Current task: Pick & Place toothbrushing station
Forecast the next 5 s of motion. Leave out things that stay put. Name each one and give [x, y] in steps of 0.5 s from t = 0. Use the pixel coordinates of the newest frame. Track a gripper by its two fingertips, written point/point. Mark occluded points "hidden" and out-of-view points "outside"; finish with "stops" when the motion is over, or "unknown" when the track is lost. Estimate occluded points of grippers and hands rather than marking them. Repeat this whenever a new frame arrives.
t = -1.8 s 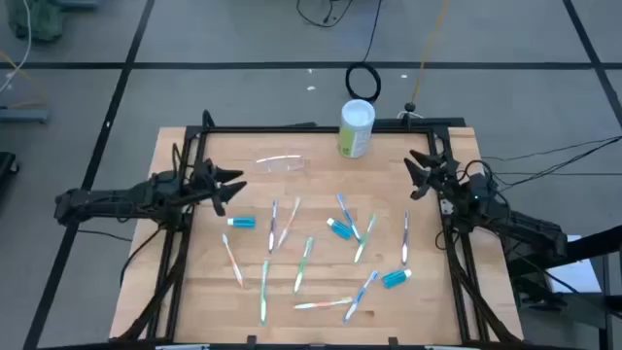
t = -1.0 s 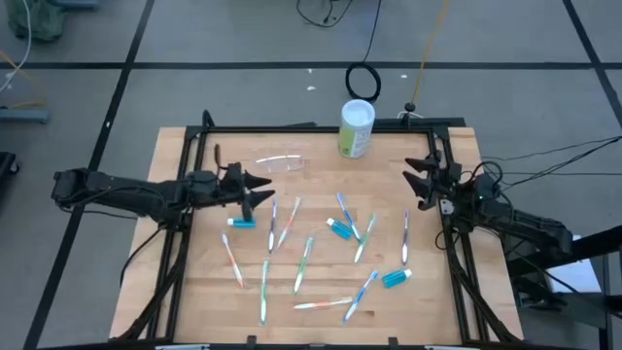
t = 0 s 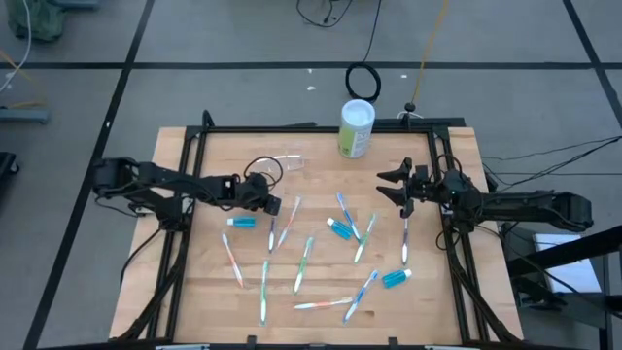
purple and white toothbrush: [272, 227] [269, 222] [267, 217] [264, 208] [262, 178] [260, 148] stops
robot's left gripper: [269, 201]/[278, 204] [269, 199]/[278, 202] [274, 197]/[276, 198] [287, 180]/[287, 180] [258, 125]/[258, 125] [253, 106]/[254, 106] [260, 125]/[262, 125] [264, 131]/[265, 131] [259, 131]/[270, 139] [245, 192]/[249, 205] [231, 211]/[235, 221]

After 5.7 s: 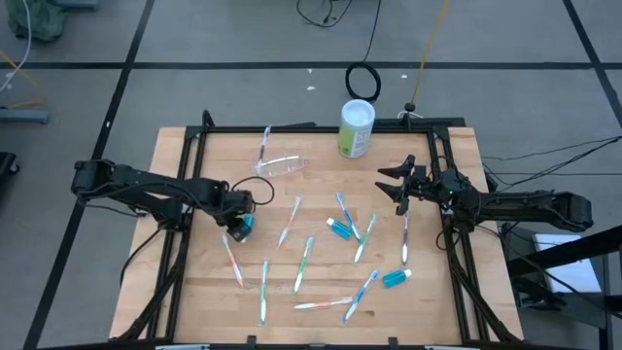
small blue mouthwash bottle: [246, 227] [247, 228] hidden hidden hidden [287, 148] hidden hidden hidden hidden [278, 161]
robot's left gripper: [233, 225]/[239, 231] [235, 236]/[242, 242] [239, 234]/[247, 239] [246, 234]/[248, 237] [278, 172]/[279, 178] [272, 134]/[270, 139] [273, 137]/[268, 139] [268, 139]/[262, 142] [274, 139]/[265, 145] [281, 136]/[275, 142] [263, 147]/[266, 156]

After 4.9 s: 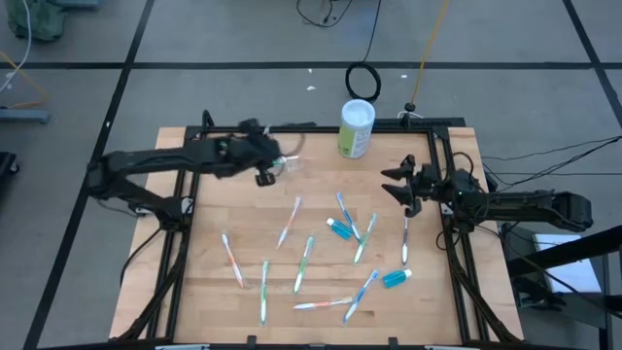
blue and white toothbrush: [349, 218] [349, 218] [349, 218] [349, 219] [349, 218] [348, 216] [340, 206] [324, 180] [299, 147] [288, 138] [284, 141]
robot's left gripper: [271, 142]/[274, 151] [254, 153]/[259, 161] [259, 177]/[262, 183] [260, 176]/[263, 182] [260, 176]/[263, 182] [260, 176]/[263, 182] [260, 176]/[263, 182] [262, 171]/[265, 179] stops
robot's right gripper: [382, 185]/[381, 173] [353, 201]/[355, 188] [332, 201]/[337, 191] [337, 201]/[343, 193] [331, 196]/[336, 189] [333, 201]/[337, 194] [331, 197]/[332, 194] [306, 166]/[308, 162] [279, 135]/[280, 132] [276, 126]/[277, 123] [276, 123]/[280, 116]

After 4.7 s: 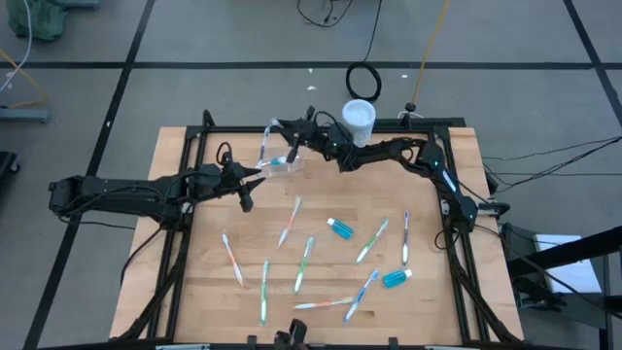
orange and white toothbrush: [232, 260] [232, 260] [232, 260] [232, 260] [232, 260] [232, 260] [233, 260] hidden hidden [252, 142] [265, 152]
robot's left gripper: [262, 171]/[266, 178] [263, 169]/[266, 177] [262, 170]/[266, 177] [264, 190]/[266, 196] [259, 210]/[261, 215] [227, 249]/[235, 249] [219, 250]/[227, 250] [230, 244]/[230, 244] [256, 162]/[256, 162] [251, 132]/[251, 132] [264, 148]/[267, 150]
robot's right gripper: [276, 124]/[277, 120] [276, 124]/[281, 114] [271, 134]/[275, 121] [310, 188]/[311, 174] [331, 202]/[334, 188] [336, 196]/[339, 181] stops

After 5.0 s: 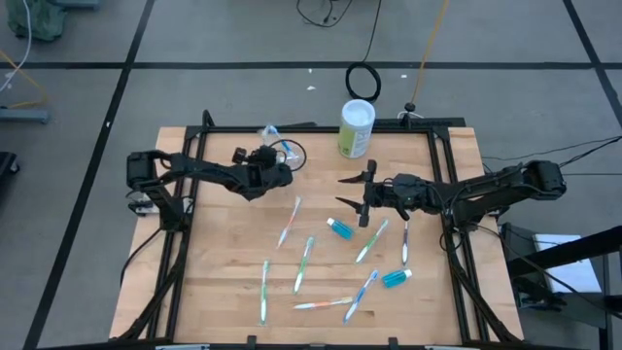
robot's left gripper: [264, 148]/[267, 150] [269, 147]/[272, 149] [269, 143]/[272, 145] [267, 144]/[270, 146] [266, 144]/[269, 146] [271, 149]/[274, 151] [273, 141]/[276, 143] [268, 145]/[271, 147] [254, 141]/[269, 146] [261, 146]/[275, 151] [282, 170]/[283, 171]

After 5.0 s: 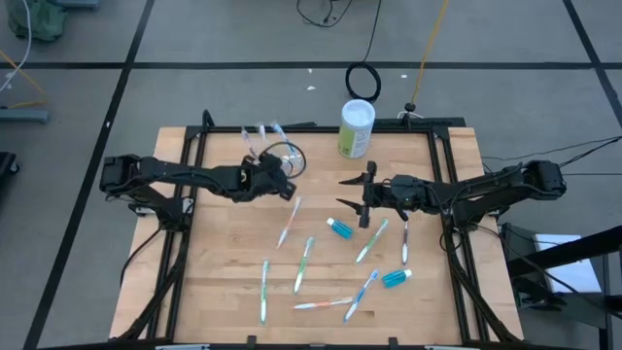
robot's left gripper: [282, 170]/[283, 171] [304, 180]/[305, 182] [320, 183]/[321, 184] [321, 218]/[320, 221] [328, 217]/[327, 222] [333, 218]/[331, 232] [332, 219]/[330, 229] [337, 216]/[334, 228] [338, 218]/[334, 231] [337, 222]/[333, 231] [336, 225]/[333, 233]
robot's right gripper: [337, 198]/[339, 184] [337, 198]/[339, 184] [337, 198]/[339, 184] [337, 199]/[340, 184] [353, 200]/[356, 186] [355, 205]/[357, 191] stops

